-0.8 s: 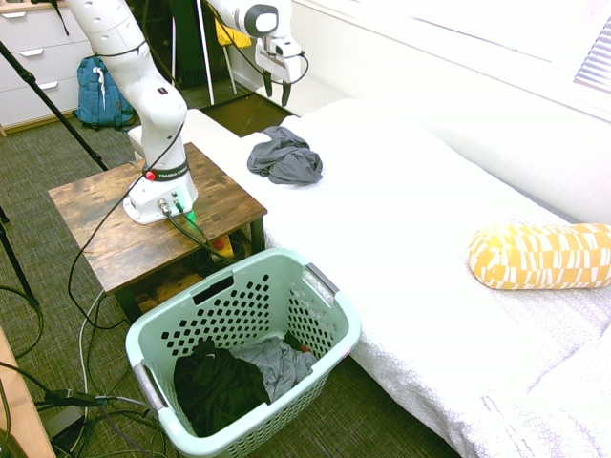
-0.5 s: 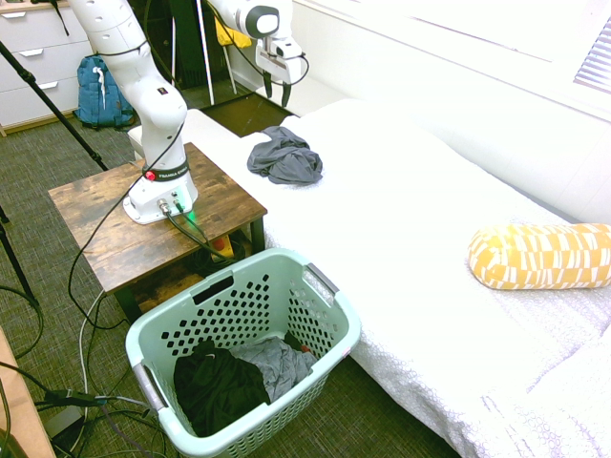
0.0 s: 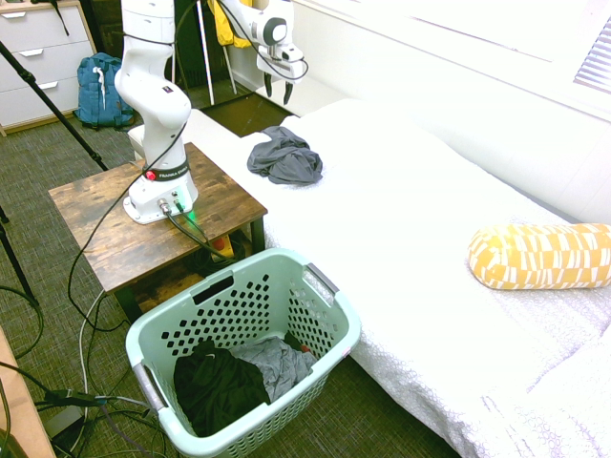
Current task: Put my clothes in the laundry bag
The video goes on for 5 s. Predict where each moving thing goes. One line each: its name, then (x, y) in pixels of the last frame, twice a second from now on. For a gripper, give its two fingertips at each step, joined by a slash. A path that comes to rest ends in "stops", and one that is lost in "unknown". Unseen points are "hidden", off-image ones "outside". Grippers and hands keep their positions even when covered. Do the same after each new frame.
dark gray shirt: (285, 157) (285, 157) (285, 157) (285, 157) (285, 157) (285, 157) (291, 152) (290, 120) (270, 166) (244, 233) (250, 306)
robot gripper: (269, 96)/(285, 104) (272, 123)/(287, 130) (274, 146)/(289, 153) (277, 148)/(287, 154) (278, 147)/(285, 151) (280, 147)/(283, 148) (286, 117)/(289, 118) (290, 30)/(294, 31) (268, 65)/(272, 67) (239, 132)/(243, 135) (239, 200)/(245, 204)

